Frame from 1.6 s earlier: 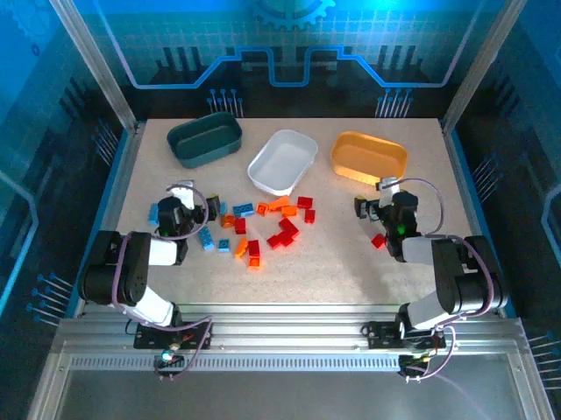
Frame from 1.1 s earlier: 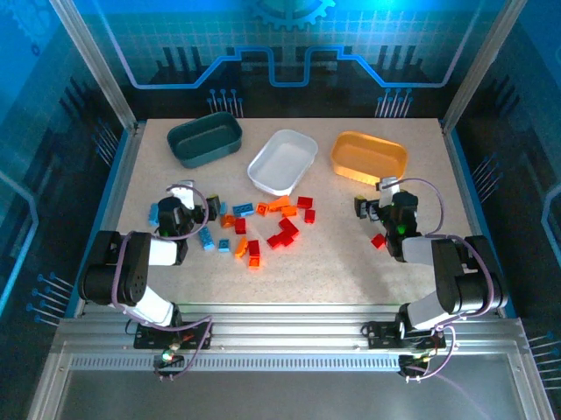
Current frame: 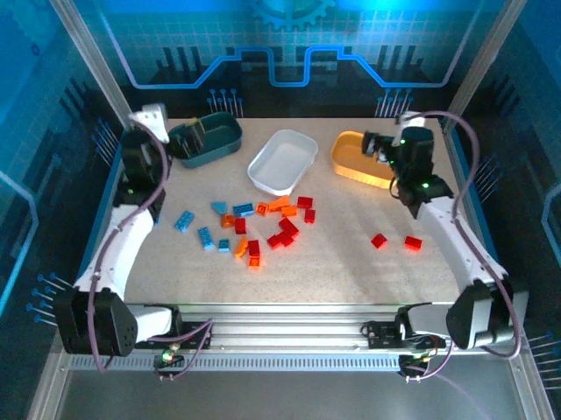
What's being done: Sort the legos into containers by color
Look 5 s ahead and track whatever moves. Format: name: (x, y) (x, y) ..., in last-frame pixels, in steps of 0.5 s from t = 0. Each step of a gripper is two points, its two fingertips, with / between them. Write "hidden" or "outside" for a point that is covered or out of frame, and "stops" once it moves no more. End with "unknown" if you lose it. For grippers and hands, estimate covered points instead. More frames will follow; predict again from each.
dark green container: (205, 140) (205, 140) (205, 140) (205, 140) (211, 146) (220, 154) (226, 156) (225, 155) (221, 154) (218, 153) (214, 150)
white container: (282, 162) (282, 162) (282, 162) (282, 162) (282, 162) (282, 162) (282, 162) (281, 162) (275, 160) (269, 159) (269, 158)
orange container: (369, 159) (369, 159) (369, 159) (369, 159) (368, 159) (363, 161) (349, 169) (338, 170) (330, 168) (321, 166) (320, 165)
robot's left gripper: (161, 125)/(194, 122) (187, 126)/(208, 122) (202, 144)/(223, 146) (208, 152)/(224, 158) (215, 156)/(224, 159) (237, 153)/(243, 152) (262, 152)/(267, 150) (234, 146)/(240, 142) (170, 152)/(180, 141) (182, 150)/(190, 139) (196, 152)/(204, 143)
robot's right gripper: (373, 135)/(406, 140) (388, 170)/(409, 188) (371, 180)/(391, 200) (369, 171)/(387, 192) (359, 166)/(372, 187) (364, 175)/(371, 184) (369, 178)/(373, 182) (357, 171)/(361, 173) (332, 161)/(344, 165) (337, 169)/(354, 173) (355, 177)/(373, 183)

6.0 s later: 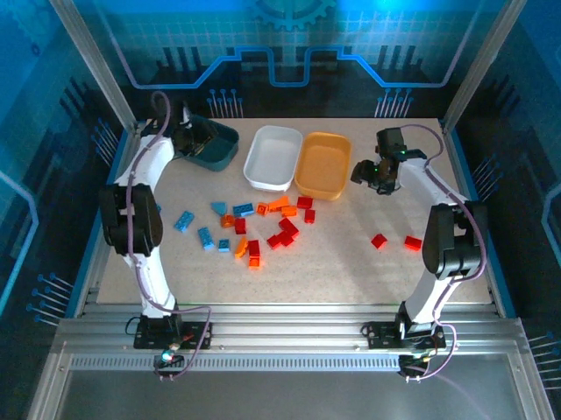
dark green container: (204, 143) (204, 143) (216, 150) (228, 157) (238, 162) (243, 163) (251, 165) stops
white container: (273, 158) (273, 158) (278, 160) (283, 162) (290, 164) (296, 165) (302, 165) stops
orange container: (323, 165) (323, 165) (330, 165) (336, 165) (345, 165) (352, 165) (355, 164) stops
robot's left gripper: (202, 146)/(213, 136) (192, 162)/(198, 149) (192, 164)/(196, 160) (196, 166)/(197, 165) (219, 167)/(220, 168) (221, 170)/(224, 169) (234, 183)/(236, 182) (233, 180)/(245, 177) (220, 156)/(238, 151) (200, 163)/(221, 147) (215, 172)/(230, 154)
robot's right gripper: (357, 180)/(375, 187) (357, 180)/(375, 187) (360, 183)/(378, 190) (363, 186)/(382, 193) (374, 207)/(395, 217) (378, 231)/(399, 243) (371, 238)/(391, 251) (369, 239)/(387, 250) (374, 239)/(384, 244) (370, 200)/(379, 204) (356, 170)/(368, 172)

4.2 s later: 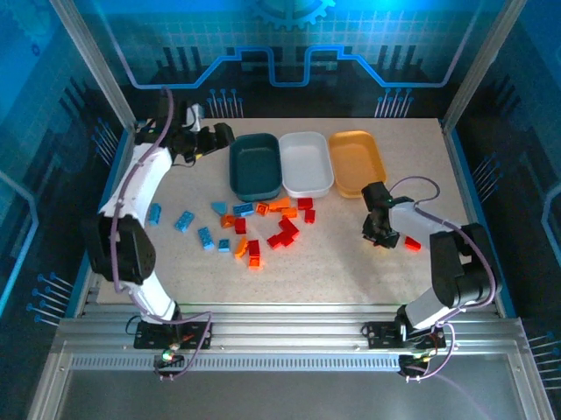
small red brick: (378, 240) hidden (357, 173) (357, 173) (357, 173) (357, 173) (357, 173) (357, 173) hidden hidden (367, 168)
red brick: (253, 249) (253, 249) (253, 249) (253, 249) (253, 249) hidden hidden hidden hidden (345, 180) (345, 180)
small red brick: (273, 241) (273, 241) (273, 241) (273, 241) (273, 241) (286, 240) (289, 240) (289, 240) (289, 240) (289, 240) hidden
red brick: (285, 238) (285, 238) (285, 238) (285, 238) (285, 238) hidden hidden (297, 234) (297, 234) (297, 234) hidden
long red brick: (288, 228) (288, 228) (288, 228) (288, 228) hidden hidden hidden (303, 222) stops
robot's left gripper: (205, 151)/(230, 139) (206, 171)/(225, 155) (217, 170)/(231, 151) (194, 178)/(206, 155) (190, 179)/(201, 155) (192, 178)/(202, 153) (193, 176)/(202, 152) (212, 179)/(225, 157) (235, 180)/(258, 173) (233, 166)/(260, 162) (174, 172)/(200, 156)
robot's right gripper: (374, 237)/(382, 241) (362, 169)/(371, 172) (352, 164)/(371, 168) (269, 215)/(288, 210) (249, 247)/(265, 240) (252, 248)/(266, 242) (258, 245)/(265, 242) (282, 210)/(289, 209) (353, 167)/(360, 168) (340, 160)/(360, 162) (248, 255)/(272, 246)

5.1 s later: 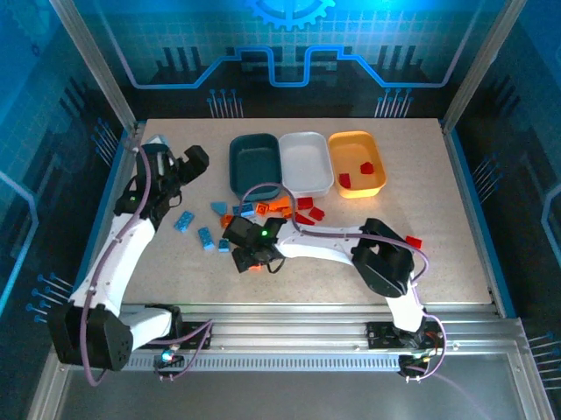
small orange brick: (254, 262) hidden hidden (305, 173) hidden (306, 172) (306, 172) (306, 172) (306, 172) hidden (306, 172)
curved orange brick: hidden (240, 249) (240, 249) (240, 249) (240, 249) (242, 249) hidden hidden (307, 171) (310, 178) (315, 182)
robot's left gripper: (174, 172)/(199, 154) (188, 180)/(203, 159) (206, 179)/(216, 160) (244, 194)/(257, 180) (220, 182)/(236, 169) (185, 185)/(202, 169) (185, 186)/(202, 171) (204, 185)/(219, 170) (236, 193)/(253, 181) stops
robot's right gripper: (245, 260)/(269, 251) (252, 263)/(269, 258) (272, 234)/(281, 232) (304, 162)/(314, 161) (283, 173)/(302, 170) (235, 247)/(257, 241) (249, 244)/(256, 243) (283, 172)/(289, 171) (304, 164)/(310, 164) (306, 170)/(313, 170) (306, 165)/(321, 165)

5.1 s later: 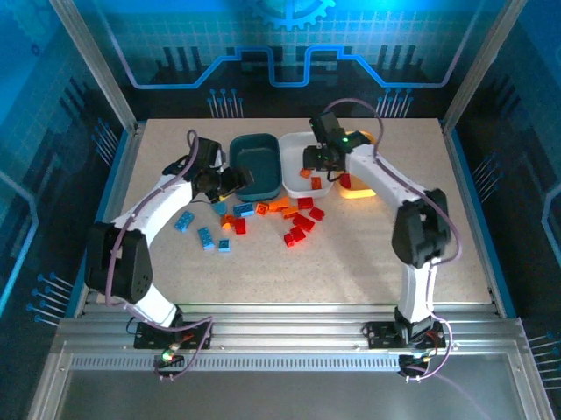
long blue brick: (206, 238) (206, 238) (206, 238) hidden (257, 167) (270, 168) stops
robot's left gripper: (229, 193)/(248, 182) (202, 237)/(222, 225) (199, 246)/(210, 239) (214, 185)/(221, 181) (252, 170)/(260, 166) (241, 165)/(262, 156) (203, 232)/(226, 216) (206, 227)/(229, 210) (207, 229)/(229, 212) (207, 230)/(230, 214) (214, 238)/(241, 228)
robot's right gripper: (310, 162)/(326, 162) (326, 189)/(343, 189) (323, 189)/(340, 189) (321, 189)/(338, 189) (328, 194)/(344, 194) (312, 207)/(332, 206) (281, 238)/(302, 231) (282, 245)/(292, 241) (282, 247)/(290, 243) (286, 224)/(292, 222) (356, 164)/(364, 166)

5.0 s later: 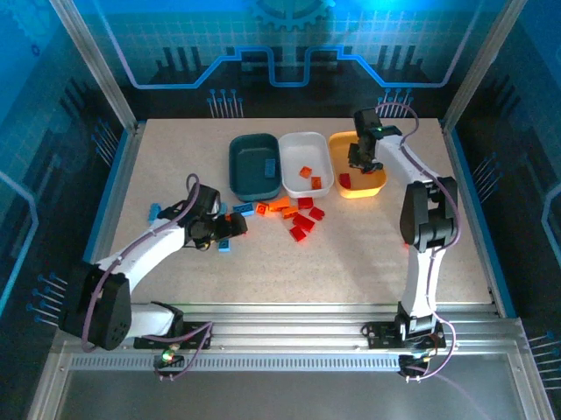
small blue brick: (224, 246) hidden hidden hidden hidden (257, 183) stops
robot's left gripper: (214, 238)/(241, 229) (214, 248)/(239, 242) (217, 248)/(229, 247) (231, 213)/(240, 213) (258, 167)/(266, 166) (246, 165)/(274, 160) (220, 219)/(248, 211) (218, 221)/(246, 212) (217, 220)/(245, 211) stops
robot's right gripper: (356, 164)/(364, 166) (351, 162)/(368, 166) (337, 186)/(354, 188) (333, 187)/(349, 188) (331, 201)/(349, 202) (298, 225)/(319, 220) (288, 243)/(305, 237) (281, 247)/(296, 239) (284, 239)/(301, 231) (280, 237)/(294, 230) (283, 216)/(297, 210)

